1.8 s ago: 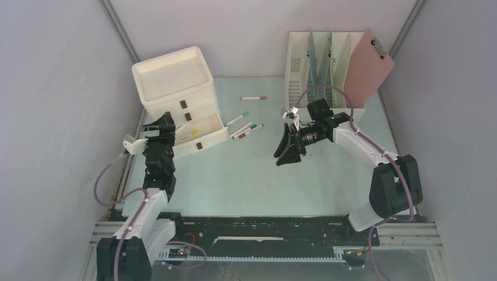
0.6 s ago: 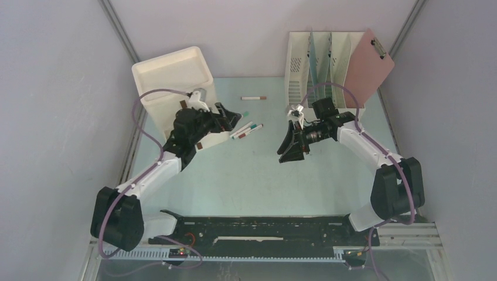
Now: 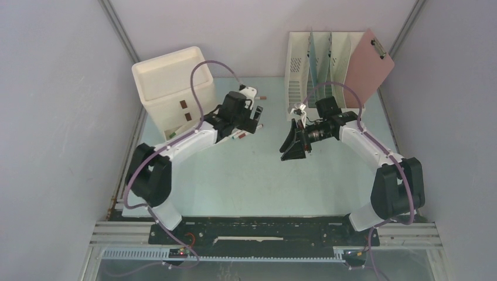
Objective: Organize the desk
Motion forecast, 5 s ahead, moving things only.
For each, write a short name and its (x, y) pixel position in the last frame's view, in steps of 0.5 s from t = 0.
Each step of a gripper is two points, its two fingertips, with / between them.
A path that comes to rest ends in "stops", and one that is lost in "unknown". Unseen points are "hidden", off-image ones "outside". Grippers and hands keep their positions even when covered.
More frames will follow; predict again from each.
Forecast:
red-capped marker: (251, 131) (251, 131) (251, 131) (251, 131) (253, 132) (255, 138) (256, 145) (254, 149) (256, 151) (262, 153) (268, 154)
robot's left gripper: (237, 116)/(256, 124) (243, 124)/(253, 131) (250, 127)/(253, 129) (249, 130)/(253, 134) (252, 133)/(255, 136) (255, 140)/(255, 140) (255, 152)/(255, 152) (252, 155)/(252, 155) (257, 153)/(257, 153) (264, 155)/(264, 155) (270, 157)/(270, 157)
robot's right gripper: (282, 158)/(280, 150) (282, 157)/(281, 149) (283, 157)/(281, 149) (283, 156)/(282, 149) (283, 156)/(282, 149) (283, 156)/(282, 149) (284, 156)/(283, 149) (280, 159)/(279, 152) (272, 151)/(274, 145) (264, 152)/(266, 145) (264, 149)/(265, 146)

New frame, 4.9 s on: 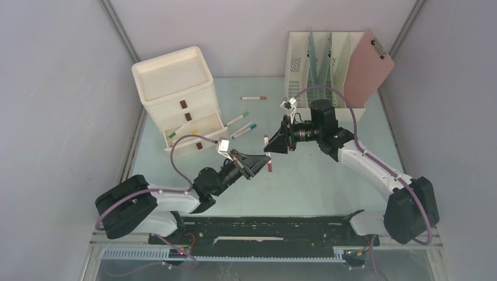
red-capped marker: (268, 154) (268, 157) (268, 160) (257, 157) (229, 144) (200, 131) hidden hidden hidden hidden hidden
robot's left gripper: (269, 157)/(269, 157) (268, 156)/(274, 160) (275, 158)/(276, 159) (267, 160)/(267, 160) (234, 142)/(234, 142) (203, 129)/(203, 129) (190, 125)/(190, 122) (189, 125)/(188, 115) (187, 127)/(188, 112) (199, 121)/(204, 115) (216, 118)/(233, 119)
robot's right gripper: (264, 149)/(265, 145) (264, 149)/(264, 149) (263, 153)/(263, 153) (265, 159)/(265, 154) (273, 160)/(272, 153) stops

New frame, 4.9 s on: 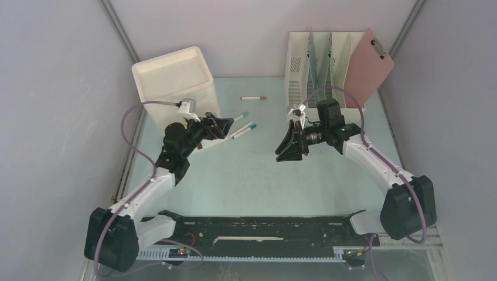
teal-capped marker: (245, 132) (245, 132) (245, 132) (245, 132) (245, 132) (245, 132) (247, 134) (249, 137) (249, 143) stops
robot's left gripper: (216, 118)/(232, 119) (223, 118)/(243, 123) (236, 119)/(249, 125) (245, 125)/(250, 128) (244, 129)/(249, 132) (243, 131)/(247, 133) (245, 134)/(249, 136) (249, 139)/(249, 139) (250, 144)/(250, 144) (248, 148)/(248, 148) (246, 141)/(246, 141)
robot's right gripper: (277, 158)/(276, 152) (277, 158)/(276, 151) (278, 157)/(277, 150) (278, 156)/(277, 150) (278, 156)/(277, 150) (278, 156)/(277, 150) (278, 156)/(278, 149) (278, 156)/(278, 149) (278, 157)/(278, 150) (271, 155)/(272, 148) (264, 157)/(265, 149)

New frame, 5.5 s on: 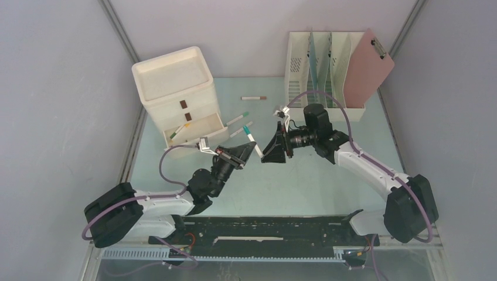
teal-capped marker: (253, 141) (258, 141) (246, 133) (233, 126) hidden hidden hidden (205, 134) hidden hidden hidden
robot's left gripper: (254, 142)/(254, 142) (260, 142)/(260, 142) (245, 143)/(254, 146) (200, 146)/(217, 151) (188, 151)/(208, 154) (178, 154)/(200, 153) (169, 158)/(190, 153) (176, 158)/(197, 154) (207, 147)/(228, 151) (231, 115)/(251, 118) (240, 111)/(257, 118)
robot's right gripper: (261, 160)/(262, 153) (261, 156)/(262, 153) (262, 157)/(262, 157) (247, 133)/(247, 133) (224, 122)/(224, 122) (211, 111)/(211, 111) (206, 119)/(205, 114) (214, 134)/(214, 119) (275, 142)/(278, 126) (297, 140)/(301, 126) (297, 140)/(301, 126)

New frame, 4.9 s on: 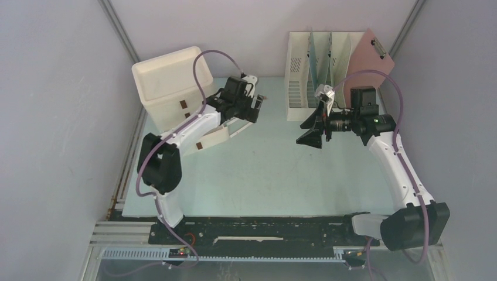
plain white marker: (241, 130) (241, 130) (241, 130) (242, 130) (242, 131) (242, 132) (240, 134) (237, 136) (220, 136) (202, 132) (188, 130)
robot's left gripper: (240, 110)/(257, 117) (240, 123)/(251, 129) (239, 128)/(246, 133) (236, 127)/(242, 131) (238, 132)/(241, 134) (242, 136)/(242, 136) (247, 142)/(247, 142) (239, 143)/(239, 143) (219, 141)/(219, 141) (205, 136)/(205, 136) (191, 132)/(191, 132)

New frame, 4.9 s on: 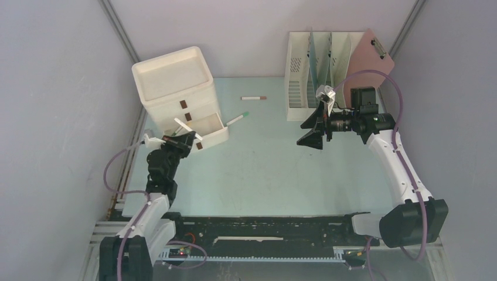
robot's left gripper: (193, 132)/(193, 132) (185, 134)/(185, 131) (185, 132)/(184, 122) (182, 130)/(181, 117) (192, 130)/(192, 116) (212, 120)/(216, 112) (226, 109)/(239, 106) (224, 104)/(245, 109) (232, 104)/(248, 117) (236, 110)/(245, 120) (233, 117)/(238, 123)

